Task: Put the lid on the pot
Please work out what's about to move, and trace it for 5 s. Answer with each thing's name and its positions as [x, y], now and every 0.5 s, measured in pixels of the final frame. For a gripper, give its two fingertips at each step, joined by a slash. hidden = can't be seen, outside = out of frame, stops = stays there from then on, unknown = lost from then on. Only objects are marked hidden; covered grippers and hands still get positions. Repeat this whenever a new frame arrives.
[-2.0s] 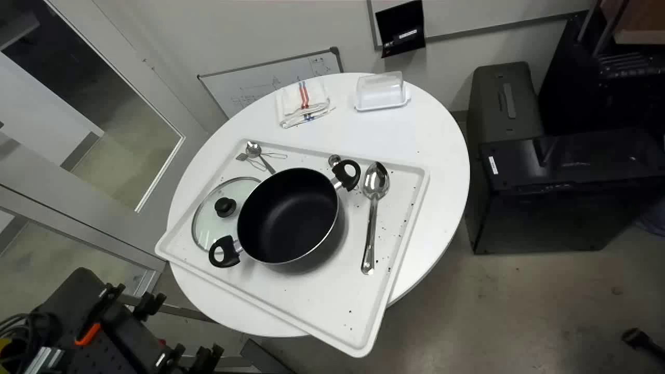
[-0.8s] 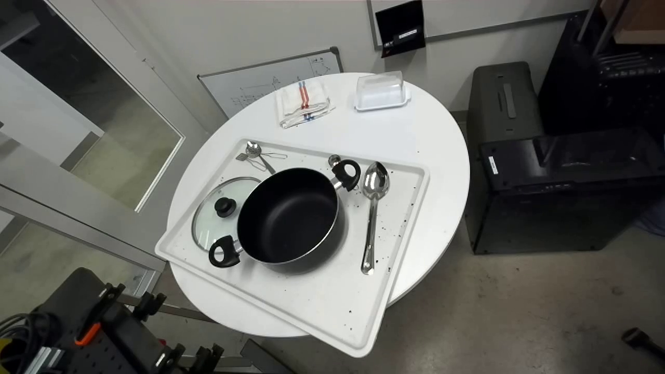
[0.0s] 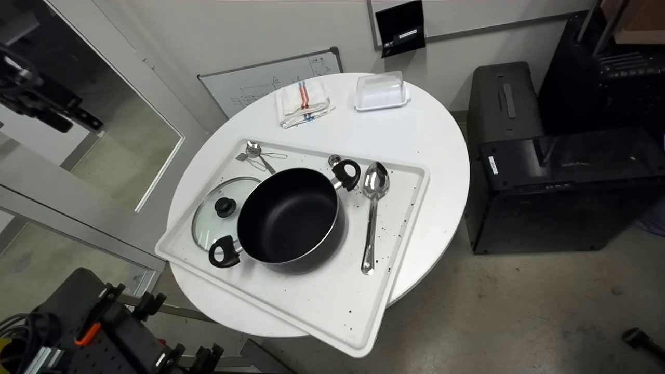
glass lid with black knob: [232, 215] [232, 215] [232, 215] [232, 215] [232, 215] [232, 215] [232, 215] [230, 216] [209, 213] [184, 210] [181, 203]
gripper: [104, 128]/[74, 128] [180, 156]/[150, 158] [214, 179]/[185, 181] [223, 192]/[195, 194] [231, 203]/[205, 206] [235, 206]/[210, 208] [235, 204]/[215, 207] [232, 205]/[219, 207] [216, 212]/[203, 214] [187, 201]/[172, 204] [172, 183]/[157, 186]

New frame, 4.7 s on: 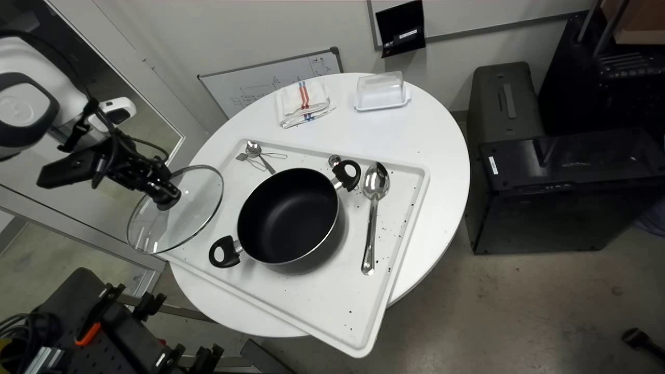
glass lid with black knob: [176, 209] [184, 200] [210, 203] [244, 206] [268, 208] [281, 209] [283, 211] stops
gripper: [177, 195]/[162, 197] [179, 180]/[164, 182] [211, 187]/[196, 185] [246, 194]/[232, 188] [269, 197]/[257, 190] [281, 199]/[269, 192] [282, 203]/[271, 195] stops

